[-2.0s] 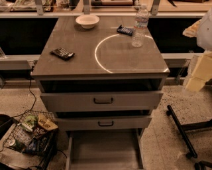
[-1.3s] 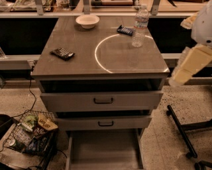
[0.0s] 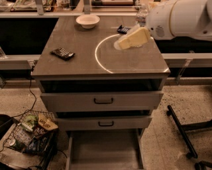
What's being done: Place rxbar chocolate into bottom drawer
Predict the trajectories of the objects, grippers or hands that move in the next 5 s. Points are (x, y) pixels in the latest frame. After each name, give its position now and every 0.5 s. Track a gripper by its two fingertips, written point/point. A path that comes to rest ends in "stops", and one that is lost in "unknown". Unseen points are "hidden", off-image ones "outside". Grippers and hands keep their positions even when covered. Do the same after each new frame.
cream two-finger robot gripper: (116, 46)/(149, 4) (112, 44)/(146, 2) (111, 45)/(145, 4) (97, 47)/(128, 13) (87, 48)/(115, 18) (78, 50)/(105, 21) (70, 51)/(95, 25) (64, 55)/(89, 30) (59, 59)/(83, 35) (57, 60)/(78, 40) (56, 61)/(74, 45)

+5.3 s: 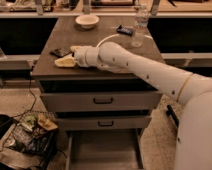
cream two-finger robot gripper: (55, 62)/(71, 48) (58, 58)/(68, 50) stops

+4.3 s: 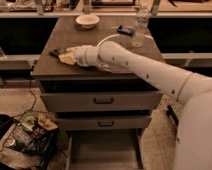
black chocolate rxbar: (61, 53) (61, 53) (61, 53) (61, 53) (61, 53) (62, 47) (62, 38) (64, 39) (70, 44) (82, 59) (94, 82)
cream two-finger robot gripper: (59, 57)/(67, 50) (59, 57)/(67, 50) (59, 57)/(67, 50) (59, 57)/(67, 50) (59, 57)/(67, 50) (60, 49)/(68, 42) (60, 41)/(68, 33) (64, 42)/(71, 33) (71, 48)/(78, 38) (82, 63)/(88, 51) (94, 87)/(100, 76)

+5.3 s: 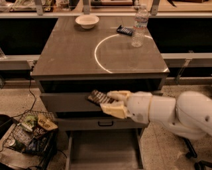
black chocolate rxbar: (102, 99) (107, 107) (111, 119) (116, 137) (117, 147) (115, 150) (113, 152) (108, 152) (107, 153) (109, 149) (111, 148)
cream two-finger robot gripper: (101, 106)/(108, 94) (108, 115)/(114, 104) (111, 126)/(117, 116) (115, 144)/(121, 135) (117, 154)/(123, 145) (115, 156)/(120, 148) (114, 157)/(117, 149) (109, 157)/(112, 149) (109, 157)/(112, 150) (111, 153)/(113, 146) (113, 152)/(114, 144)

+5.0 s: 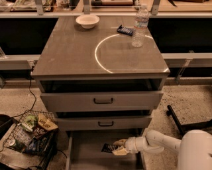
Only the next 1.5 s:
black chocolate rxbar: (111, 148) (112, 153) (113, 155) (113, 156)
cream two-finger robot gripper: (113, 152)/(114, 144) (114, 156)/(114, 148) (114, 158)/(115, 150) (114, 159)/(115, 151)

